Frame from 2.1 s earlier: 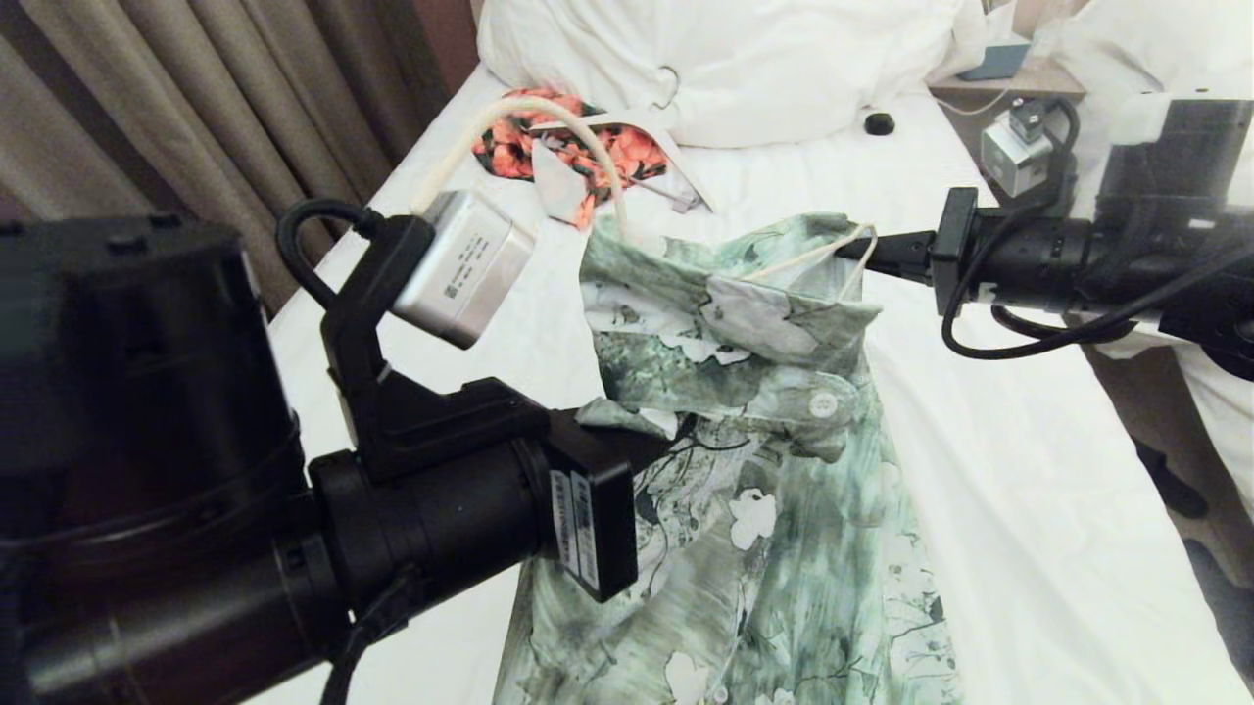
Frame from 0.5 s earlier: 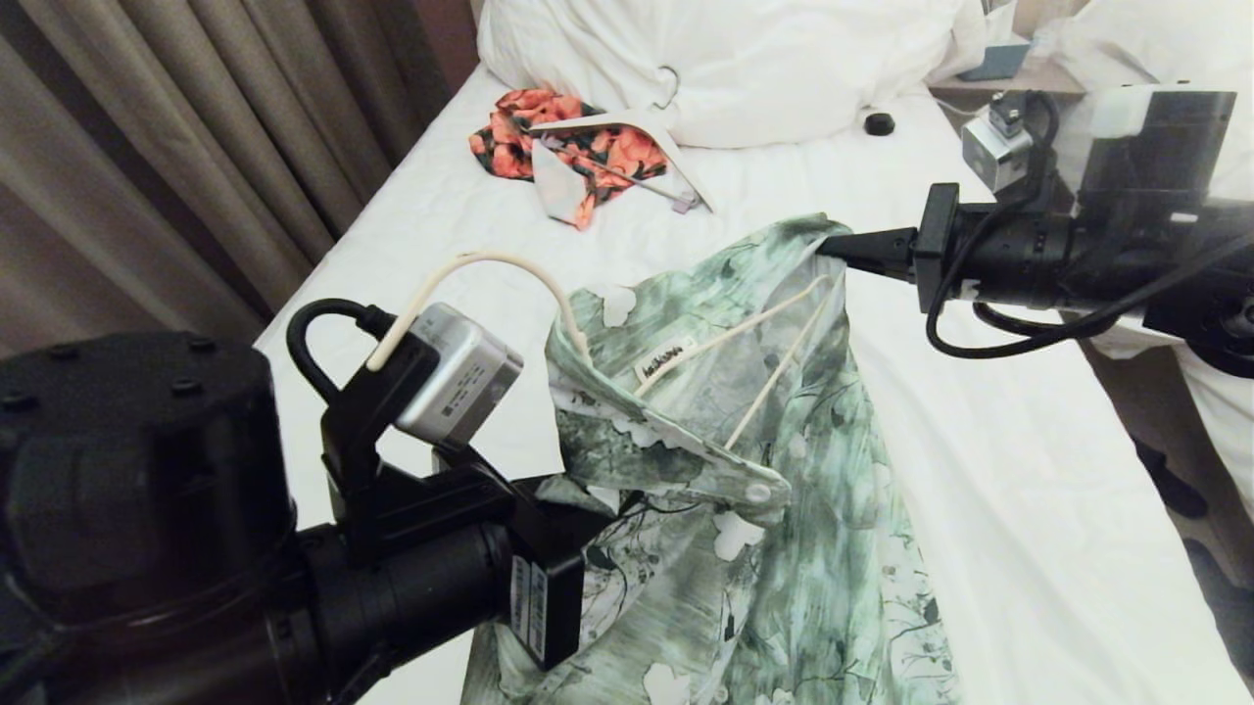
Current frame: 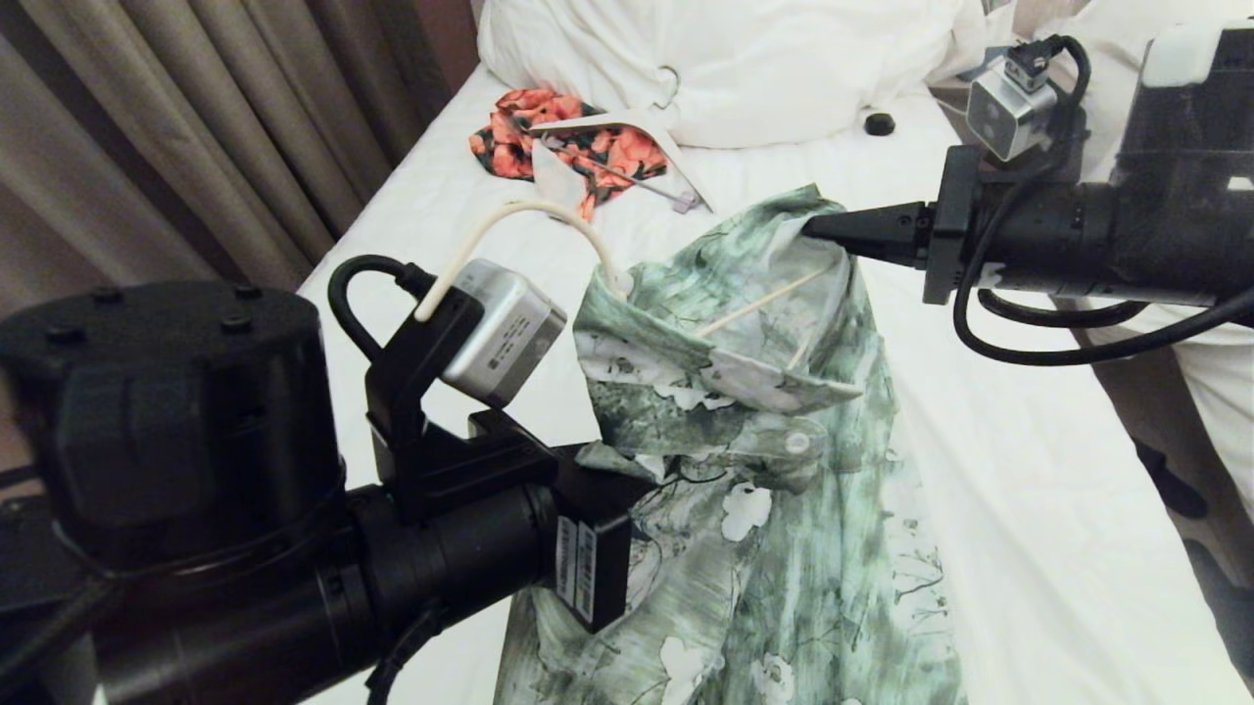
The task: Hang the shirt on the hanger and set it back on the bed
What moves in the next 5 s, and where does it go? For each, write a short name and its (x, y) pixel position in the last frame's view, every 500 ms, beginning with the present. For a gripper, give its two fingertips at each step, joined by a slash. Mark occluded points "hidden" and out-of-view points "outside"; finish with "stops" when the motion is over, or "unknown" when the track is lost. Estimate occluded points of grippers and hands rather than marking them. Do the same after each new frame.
green floral shirt: (741, 490) (754, 459) (784, 421) (822, 384) (850, 357) (893, 345) (935, 418) (996, 463) (1020, 473) (1034, 476) (1048, 480)
cream wire hanger: (666, 382) (695, 337) (745, 245) (798, 171) (845, 135) (925, 153) (1016, 249) (1068, 296) (1094, 304) (1115, 304) (1136, 304)
robot's left gripper: (666, 450)/(673, 455) (706, 417)/(713, 421) (773, 331)/(783, 334) (813, 266)/(825, 269) (816, 174)/(829, 176) (902, 243)/(917, 247) (971, 336)/(984, 341) (990, 382)/(1003, 388) (1014, 391)/(1027, 397) (1030, 395)/(1044, 402) (1035, 394)/(1049, 400)
robot's right gripper: (804, 232)/(804, 233) (806, 215)/(806, 216) (854, 224)/(855, 225) (947, 232)/(943, 251) (1185, 72)/(1087, 207) outside (1102, 16)/(1101, 20) (1245, 102)/(1207, 169) (1237, 143)/(1183, 180) (1113, 113)/(1085, 155) (965, 136)/(989, 160)

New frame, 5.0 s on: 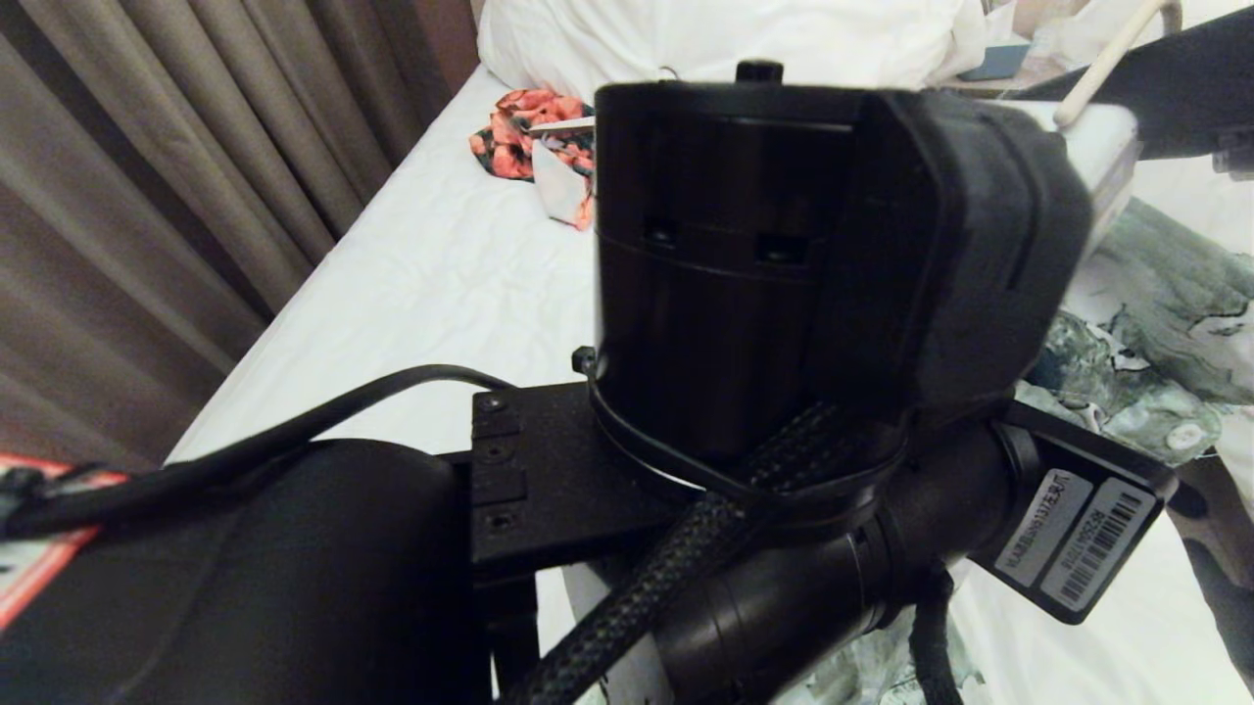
green floral shirt: (1048, 480) (1060, 480) (1071, 480) (1085, 497) (1097, 533) (1084, 534) (1059, 524) (1036, 513) (1010, 515) (999, 521) (999, 525)
cream wire hanger: (1136, 304) (1148, 304) (1160, 304) (1175, 314) (1185, 335) (1164, 333) (1130, 321) (1113, 301) (1107, 275) (1109, 264) (1113, 264)
robot's left gripper: (1035, 394)/(1049, 400) (1036, 395)/(1050, 401) (1043, 403)/(1057, 409) (1022, 417)/(1087, 448) (987, 400)/(1168, 489) (927, 353)/(1134, 437) (847, 296)/(1040, 362) (797, 262)/(996, 316) (724, 270)/(921, 328) (658, 287)/(752, 317) (562, 320)/(564, 321)
robot's right gripper: (965, 136)/(989, 160) (961, 141)/(963, 143) (988, 121)/(990, 124) (1039, 81)/(1039, 86) (1063, 88)/(1062, 90) (1052, 69)/(1052, 71) (1037, 68)/(1037, 69) (1026, 4)/(1027, 7) outside outside outside

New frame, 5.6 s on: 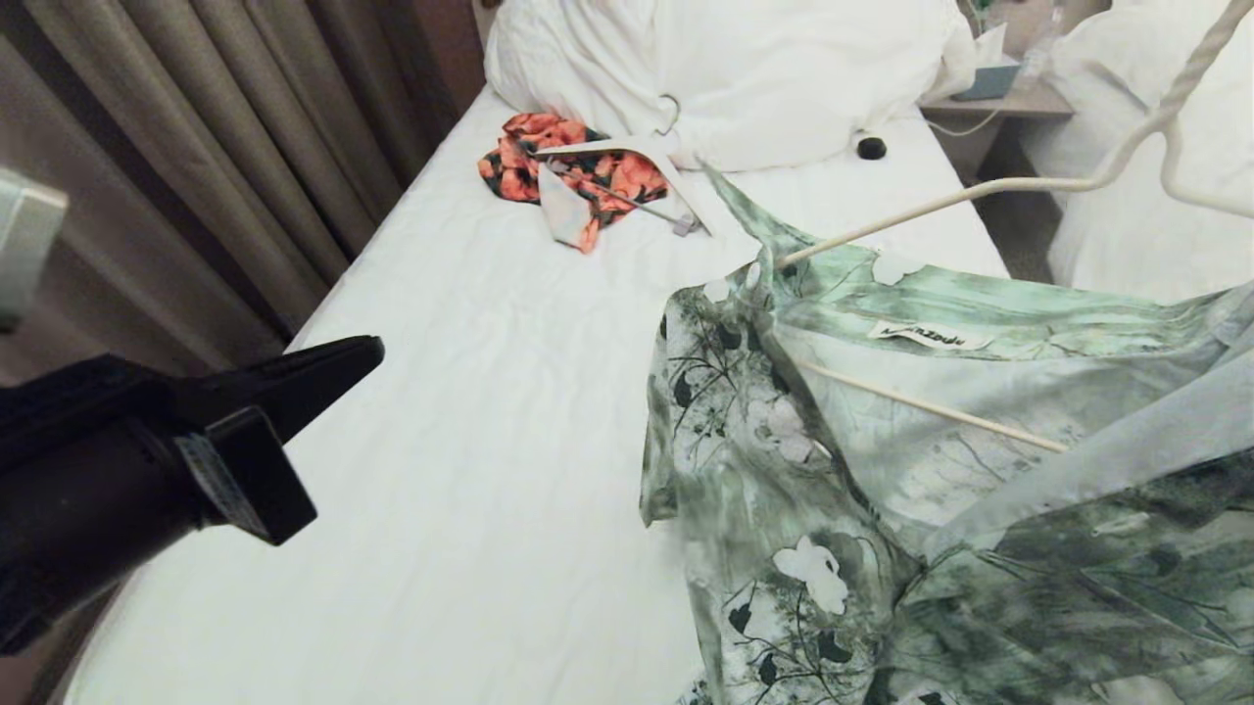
green floral shirt: (999, 529) (988, 534) (977, 527) (951, 469) (901, 393) (865, 360) (828, 327) (819, 315) (814, 305) (813, 304) (813, 333)
cream wire hanger: (1117, 264) (1145, 264) (1157, 259) (1115, 214) (1045, 140) (959, 116) (874, 91) (879, 75) (899, 61) (925, 59) (909, 103)
robot's left gripper: (374, 351)/(377, 352) (241, 425)/(244, 426) (147, 481)/(150, 481) (103, 518)/(105, 518) (60, 536)/(63, 536) (38, 557)/(41, 557) (49, 571)/(52, 571) (93, 578)/(96, 578) (95, 581)/(97, 581) (72, 541)/(75, 541) (152, 351)/(154, 351)

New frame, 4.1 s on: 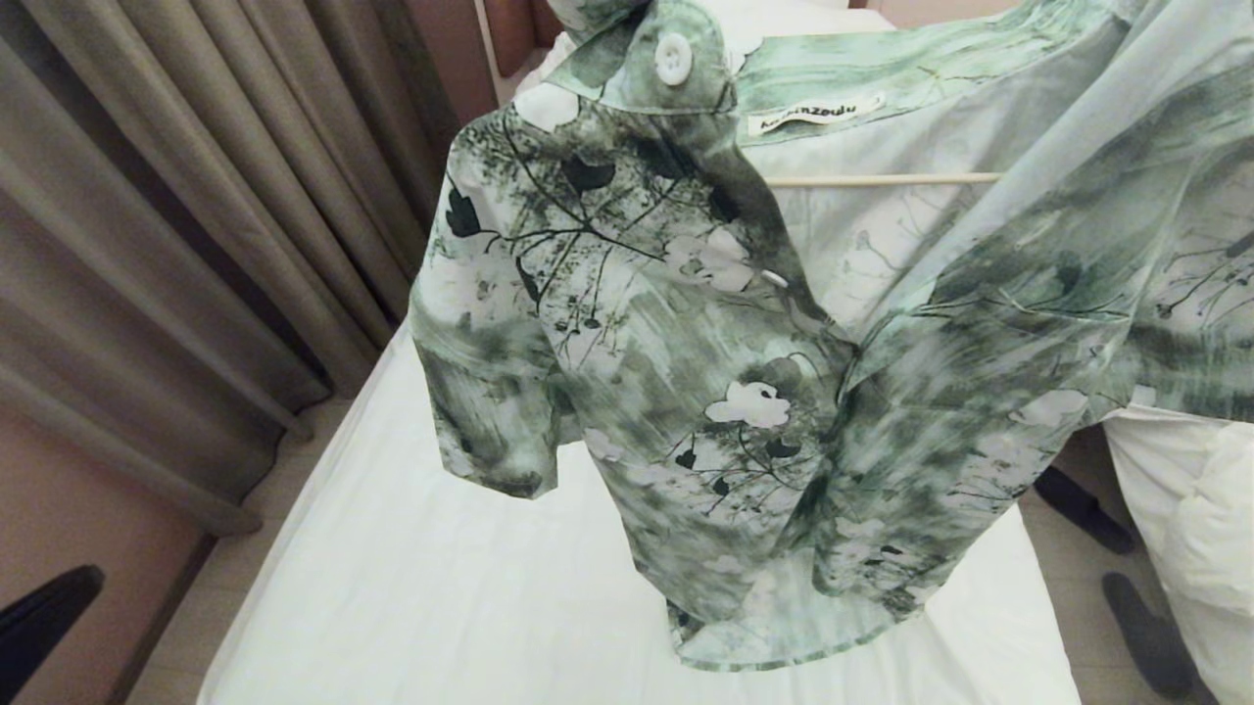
green floral shirt: (813, 304) (813, 304) (813, 338) (819, 355) (823, 360) (832, 371) (821, 393) (817, 399) (818, 403) (828, 401) (834, 405)
cream wire hanger: (901, 59) (929, 59) (905, 110) (879, 145) (878, 161) (863, 184) (836, 212) (825, 221) (823, 222) (836, 217) (836, 207)
robot's left gripper: (95, 580)/(97, 580) (75, 525)/(77, 525) (165, 325)/(167, 325) (210, 279)/(212, 279) (313, 216)/(378, 213) (420, 217)/(545, 213) (513, 265)/(651, 278) (558, 282)/(702, 299) (561, 267)/(690, 279) (584, 241)/(605, 241) (563, 245)/(565, 245)

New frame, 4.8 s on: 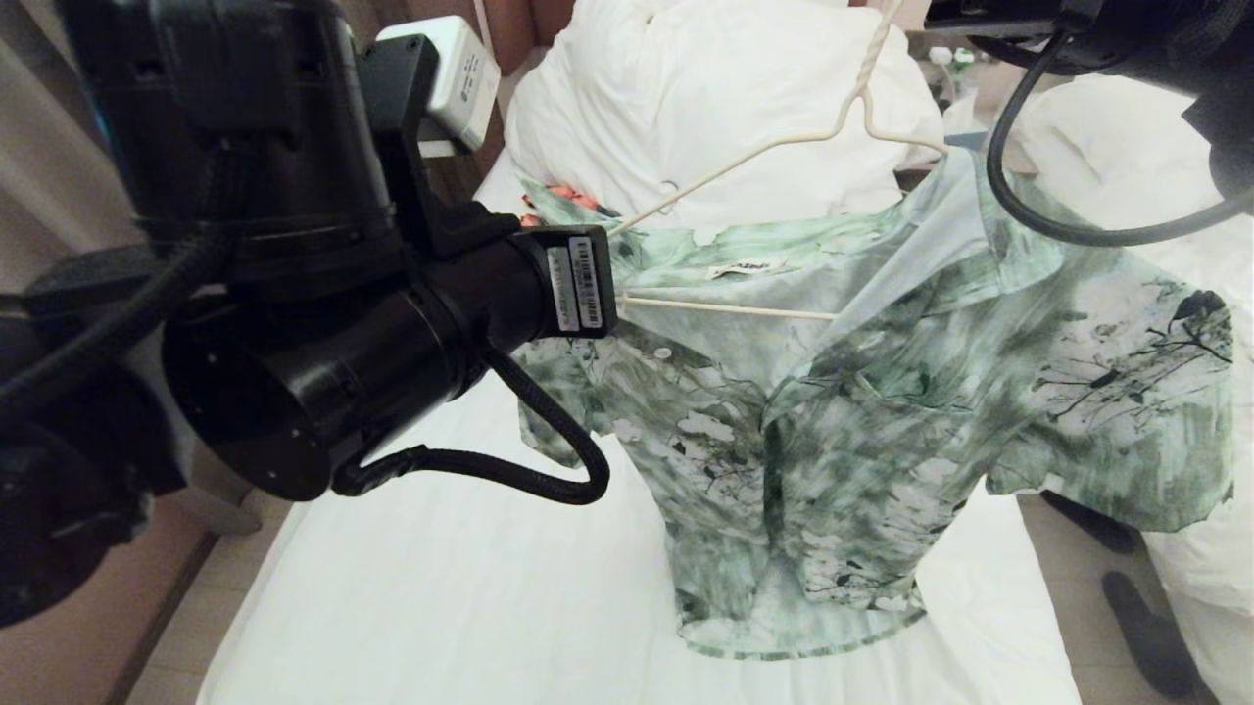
green floral shirt: (839, 396) (828, 418) (817, 441) (786, 477) (741, 521) (728, 543) (718, 548) stops
cream wire hanger: (852, 211) (812, 201) (771, 190) (786, 194) (838, 208) (904, 222) (938, 266) (911, 384) (818, 498) (779, 556) (770, 575)
robot's left gripper: (578, 246)/(580, 246) (522, 271)/(524, 271) (569, 326)/(571, 326) (617, 395)/(619, 395) (562, 389)/(563, 389) (559, 425)/(574, 426) (518, 457)/(574, 463) (433, 481)/(435, 481) (334, 445)/(336, 444) (301, 443)/(303, 442) (305, 446)/(308, 446)
robot's right gripper: outside outside outside outside outside outside outside (863, 176)/(863, 177) (752, 356)/(753, 356) (694, 443)/(709, 435) (736, 472)/(766, 455)

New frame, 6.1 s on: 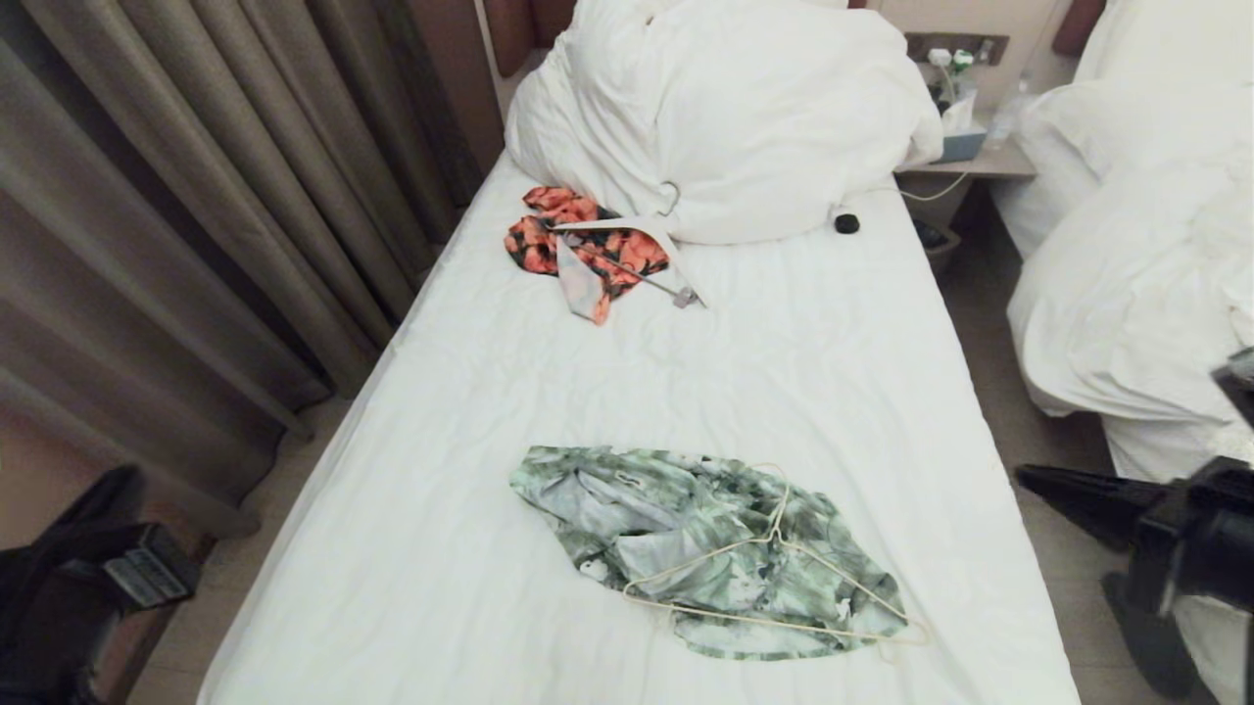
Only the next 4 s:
robot's left gripper: (133, 479)/(136, 478) outside outside outside outside stops
robot's right gripper: (1021, 476)/(1023, 475) outside outside outside outside stops

